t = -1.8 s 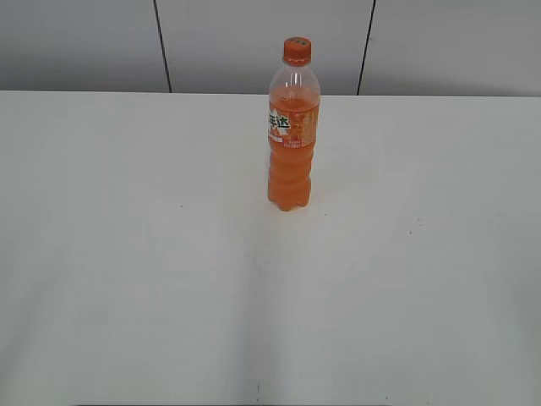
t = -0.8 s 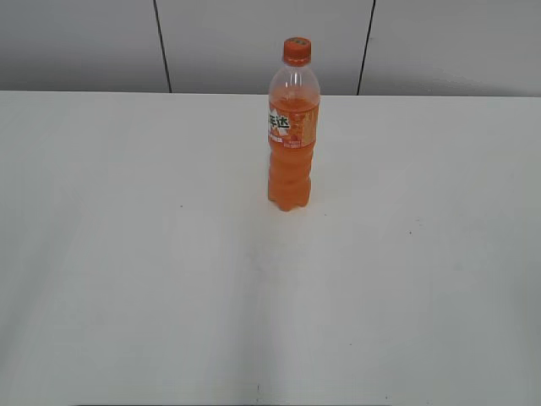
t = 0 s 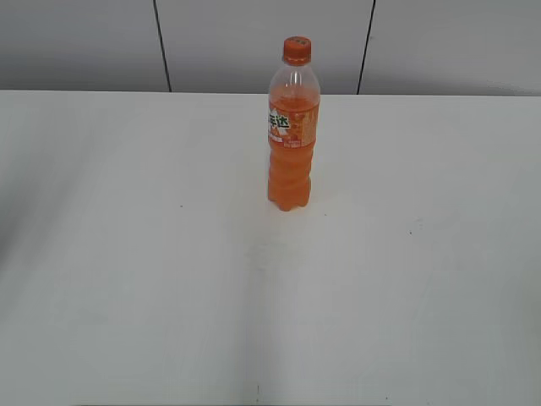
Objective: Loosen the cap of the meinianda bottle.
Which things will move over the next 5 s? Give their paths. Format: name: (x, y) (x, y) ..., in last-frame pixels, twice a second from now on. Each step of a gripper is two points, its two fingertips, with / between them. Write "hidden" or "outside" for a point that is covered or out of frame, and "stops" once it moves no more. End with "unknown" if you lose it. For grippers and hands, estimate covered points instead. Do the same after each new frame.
robot's left gripper: outside outside (38, 30)/(80, 39) (127, 74)/(156, 90) (187, 139)/(205, 160) (238, 157)/(258, 178) (280, 141)/(301, 165) (295, 147)/(317, 170) (297, 150)/(320, 172) (299, 149)/(322, 170) (306, 155)/(321, 170)

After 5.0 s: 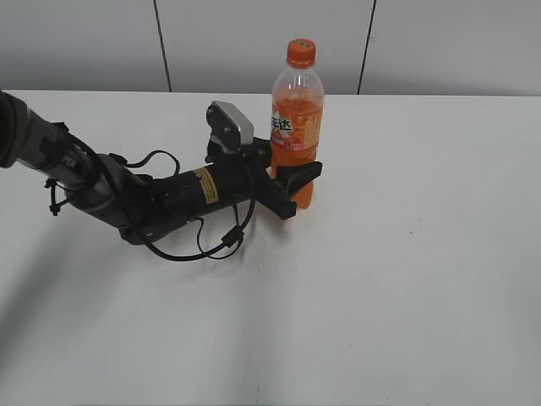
orange soda bottle: (296, 131) (288, 141) (280, 151) (301, 181) (307, 191) stops
orange bottle cap: (301, 52) (296, 64) (292, 63) (318, 92) (316, 102) (315, 110) stops
robot's left gripper: (306, 155)/(321, 170) (301, 165)/(311, 183) (291, 169)/(299, 191) (310, 214)/(318, 237) (320, 222)/(328, 244) (321, 224)/(328, 247) (321, 224)/(328, 248) (321, 221)/(328, 244) stops
robot's right gripper: outside outside outside outside outside outside outside outside (493, 58)/outside (381, 83)/(434, 87) (305, 82)/(359, 84)

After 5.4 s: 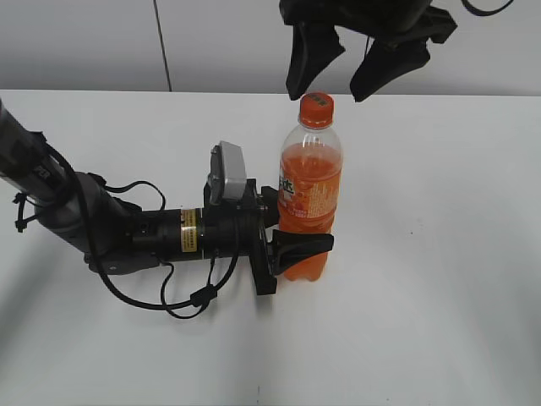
robot's right gripper: (294, 94)/(348, 96) (283, 104)/(334, 104) (286, 107)/(335, 104) (287, 110)/(336, 106) (299, 109)/(324, 106) (300, 112)/(322, 104) (305, 119)/(309, 100) (310, 123)/(299, 101) (311, 127)/(300, 97) (299, 118)/(316, 79) (291, 87)/(347, 84)

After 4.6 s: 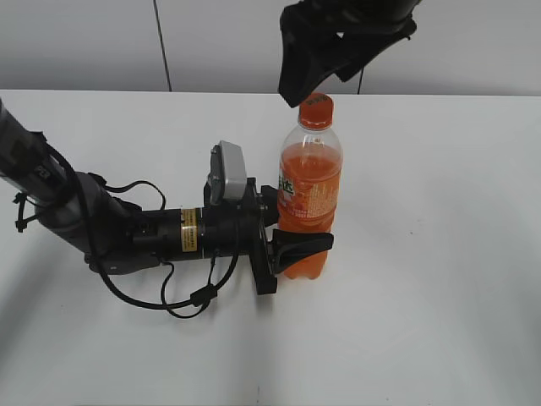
robot's right gripper: (292, 99)/(333, 77) (289, 87)/(346, 85) (283, 104)/(338, 102) (289, 112)/(337, 108) (302, 113)/(324, 106) (312, 120)/(313, 100) (318, 121)/(307, 99) (319, 121)/(301, 100) (315, 129)/(294, 92) (296, 89)/(312, 46) (309, 71)/(366, 64)

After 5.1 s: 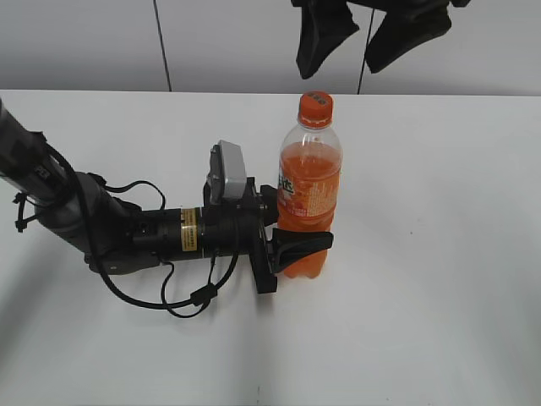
robot's right gripper: (306, 71)/(363, 67) (287, 101)/(342, 98) (284, 110)/(335, 106) (298, 111)/(322, 105) (306, 117)/(316, 100) (311, 121)/(309, 99) (313, 122)/(307, 99) (313, 121)/(316, 76) (285, 51)/(332, 34) (289, 78)/(342, 71) (296, 110)/(347, 101)

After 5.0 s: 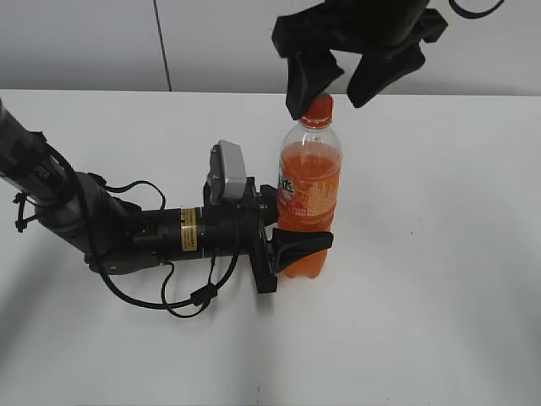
robot's right gripper: (296, 110)/(347, 101) (302, 111)/(341, 103) (308, 110)/(329, 102) (316, 115)/(320, 95) (323, 116)/(314, 93) (326, 114)/(311, 92) (331, 123)/(316, 82) (305, 81)/(346, 60) (298, 75)/(350, 71) (288, 110)/(337, 104) (302, 110)/(324, 104)

